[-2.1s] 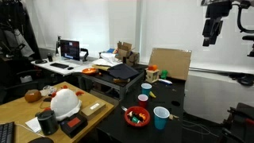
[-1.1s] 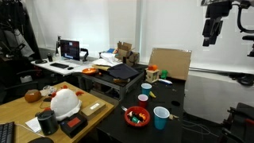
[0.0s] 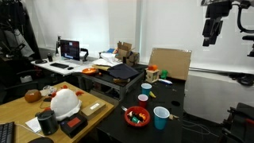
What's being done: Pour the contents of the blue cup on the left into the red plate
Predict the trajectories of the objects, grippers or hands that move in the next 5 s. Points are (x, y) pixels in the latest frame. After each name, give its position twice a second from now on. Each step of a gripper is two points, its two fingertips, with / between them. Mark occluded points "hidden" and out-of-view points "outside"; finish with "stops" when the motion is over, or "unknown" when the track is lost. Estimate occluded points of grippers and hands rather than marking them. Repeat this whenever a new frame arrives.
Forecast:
gripper: (211, 44)/(205, 46) (211, 44)/(205, 46) (211, 44)/(205, 46) (211, 44)/(205, 46) (211, 44)/(205, 46) (203, 47)/(195, 49) (190, 62)/(181, 64) (184, 78)/(174, 81) (181, 88)/(172, 92) (182, 98)/(173, 102) (177, 100)/(169, 105)

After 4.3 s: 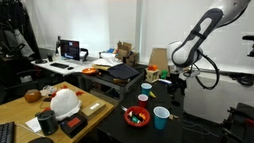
large blue plastic cup: (161, 118) (161, 118) (161, 118) (161, 118) (161, 118) (161, 117) (160, 114) (160, 111) (161, 106) (165, 95) (160, 93)
small colourful toy pieces: hidden hidden hidden hidden hidden hidden hidden hidden hidden (165, 96) (160, 94)
gripper: (182, 95)/(173, 99) (179, 100)/(170, 105) (174, 99)/(165, 102) (172, 105)/(164, 108) (172, 111)/(164, 114) (170, 107)/(162, 110) (168, 108)/(164, 110) (165, 109)/(164, 109) (164, 100)/(164, 100) (168, 90)/(168, 90) (163, 88)/(163, 88)

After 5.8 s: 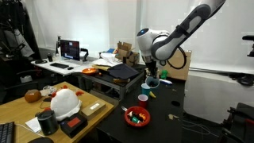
large blue plastic cup: (152, 83) (150, 86) (142, 88) (136, 88) (134, 86) (138, 86) (140, 90) (136, 92) (132, 92) (131, 91) (132, 89)
small colourful toy pieces: (153, 84) (150, 87) (141, 89) (134, 90) (132, 88) (136, 87) (138, 91) (134, 93) (129, 93) (129, 92) (129, 90)
gripper: (155, 77)/(155, 78) (152, 80)/(152, 80) (144, 82)/(143, 83) (137, 85)/(137, 85) (136, 81)/(136, 82) (142, 81)/(142, 81) (144, 86)/(144, 86) (140, 88)/(140, 88) (136, 89)/(136, 89) (137, 86)/(136, 86) (139, 86)/(138, 86)

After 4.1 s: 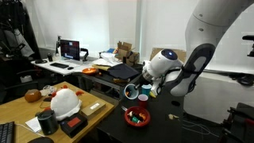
large blue plastic cup: (131, 92) (131, 90) (132, 89) (132, 88) (132, 86) (136, 87) (144, 92) (144, 92) (144, 92) (144, 92) (140, 91)
small colourful toy pieces: (128, 93) (129, 91) (129, 90) (130, 88) (130, 87) (133, 88) (141, 94) (141, 94) (141, 94) (141, 94) (138, 93)
gripper: (135, 88)/(135, 88) (138, 86)/(137, 86) (139, 86)/(138, 86) (137, 83)/(136, 83) (137, 79)/(137, 80) (139, 82)/(139, 83) (148, 87)/(148, 87) (148, 87)/(148, 87) (148, 87)/(148, 87) (148, 87)/(148, 87) (147, 84)/(146, 84)

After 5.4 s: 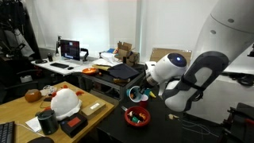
large blue plastic cup: (135, 94) (134, 95) (135, 95) (136, 95) (134, 91) (133, 90) (130, 90) (132, 80) (131, 78) (130, 75) (130, 70)
small colourful toy pieces: (133, 95) (131, 96) (133, 96) (134, 95) (133, 91) (131, 90) (130, 90) (131, 80) (130, 78) (129, 75) (129, 70)
gripper: (140, 88)/(139, 88) (138, 90)/(138, 90) (142, 90)/(142, 90) (140, 91)/(140, 91) (139, 87)/(139, 87) (138, 85)/(138, 86) (136, 86)/(136, 86) (138, 75)/(138, 76) (138, 73)/(137, 73) (138, 72)/(137, 73) (137, 68)/(137, 69)

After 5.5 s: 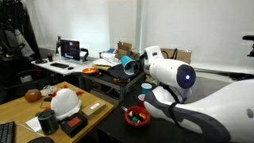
large blue plastic cup: (129, 65) (127, 58) (127, 56) (133, 80) (134, 98) (135, 110) (135, 110) (140, 96) (150, 74) (160, 49) (161, 39)
small colourful toy pieces: (128, 65) (127, 58) (129, 60) (140, 116) (140, 116) hidden hidden hidden (140, 116) stops
gripper: (136, 60)/(135, 61) (134, 52)/(134, 53) (135, 50)/(134, 51) (139, 75)/(138, 76) (138, 92)/(138, 93) (140, 109)/(139, 110) (140, 103)/(140, 104) (144, 98)/(144, 98) (157, 67)/(156, 67) (172, 41)/(172, 42) (161, 33)/(161, 34)

